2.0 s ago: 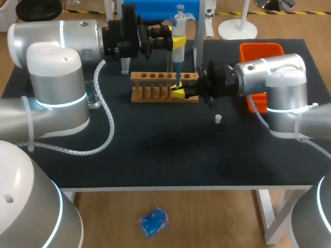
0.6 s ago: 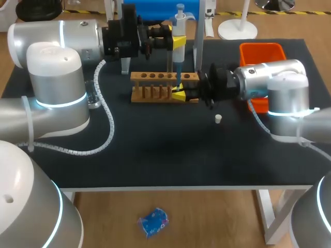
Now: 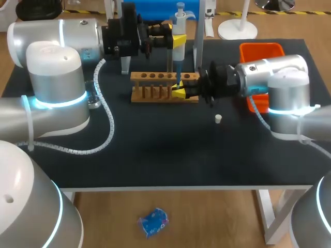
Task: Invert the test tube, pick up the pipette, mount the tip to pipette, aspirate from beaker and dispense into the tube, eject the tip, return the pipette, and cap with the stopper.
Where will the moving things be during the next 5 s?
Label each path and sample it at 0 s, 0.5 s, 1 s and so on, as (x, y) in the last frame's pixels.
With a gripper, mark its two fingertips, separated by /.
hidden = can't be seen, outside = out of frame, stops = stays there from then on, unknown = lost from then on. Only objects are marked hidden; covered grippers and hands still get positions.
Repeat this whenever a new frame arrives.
white and blue pipette: (180, 42) (180, 42) (180, 41) (180, 41) (180, 41) (180, 42) (179, 45) (177, 45) (176, 44) (153, 44) (134, 44)
clear pipette tip: (178, 90) (178, 89) (178, 88) (178, 88) (178, 88) (178, 89) (178, 91) (176, 91) (174, 91) (154, 91) (138, 92)
robot's left gripper: (184, 31)/(186, 37) (184, 31)/(186, 36) (184, 30)/(186, 36) (184, 30)/(186, 36) (184, 30)/(186, 36) (184, 30)/(186, 36) (184, 34)/(186, 39) (184, 34)/(186, 39) (183, 33)/(185, 38) (150, 27)/(153, 32) (135, 31)/(138, 37)
robot's right gripper: (170, 93)/(170, 91) (171, 91)/(170, 90) (170, 90)/(170, 88) (169, 89)/(169, 88) (170, 89)/(170, 87) (171, 89)/(171, 88) (172, 95)/(171, 85) (180, 104)/(174, 85) (189, 105)/(181, 87) stops

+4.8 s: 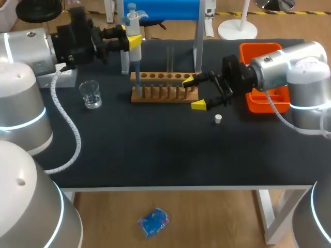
white and blue pipette: (136, 43) (132, 46) (102, 46) (77, 45) stops
clear pipette tip: (139, 91) (136, 93) (110, 92) (90, 92) stops
robot's left gripper: (138, 30)/(141, 36) (134, 33)/(137, 39) (98, 30)/(100, 36) (77, 29)/(79, 34) stops
robot's right gripper: (189, 106)/(181, 87) (189, 106)/(181, 87) (189, 106)/(181, 87) (189, 106)/(181, 87) (189, 106)/(181, 87) (181, 107)/(176, 88) (153, 112)/(157, 91) (131, 114)/(137, 92) (114, 114)/(121, 94) (104, 113)/(113, 94) (102, 115)/(111, 95)

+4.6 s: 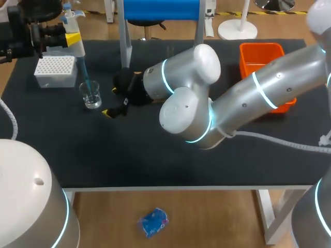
white and blue pipette: (78, 44) (79, 44) (80, 44) (80, 46) (79, 49) (80, 53) (82, 58) (82, 61) stops
clear pipette tip: (90, 91) (91, 91) (91, 90) (91, 91) (90, 93) (91, 96) (92, 98) stops
robot's left gripper: (78, 28)/(80, 34) (78, 28)/(80, 34) (81, 28)/(82, 33) (79, 27)/(81, 32) (79, 30)/(80, 34) (81, 38)/(82, 42) (82, 44)/(84, 48) (83, 46)/(85, 50) stops

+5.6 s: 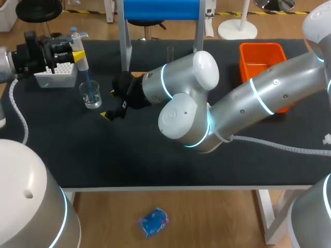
robot's right gripper: (102, 115)/(110, 96) (100, 110)/(108, 89) (96, 93)/(102, 71) (105, 77)/(108, 55) (118, 57)/(118, 35) (115, 50)/(111, 29) (103, 37)/(99, 26) (92, 27)/(92, 27) (92, 27)/(92, 27) (92, 27)/(92, 27) (86, 26)/(86, 26)

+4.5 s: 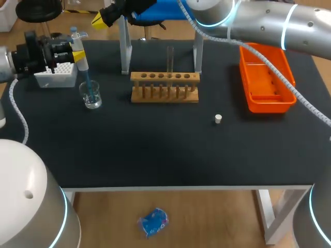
robot's right gripper: (92, 27)/(92, 27) (86, 26)/(86, 26) (77, 25)/(77, 25) (71, 24)/(71, 24) (70, 25)/(70, 25) (70, 27)/(70, 27) (70, 28)/(70, 28) (69, 26)/(69, 26) (69, 28)/(69, 28) (70, 29)/(70, 29) (71, 31)/(71, 31)

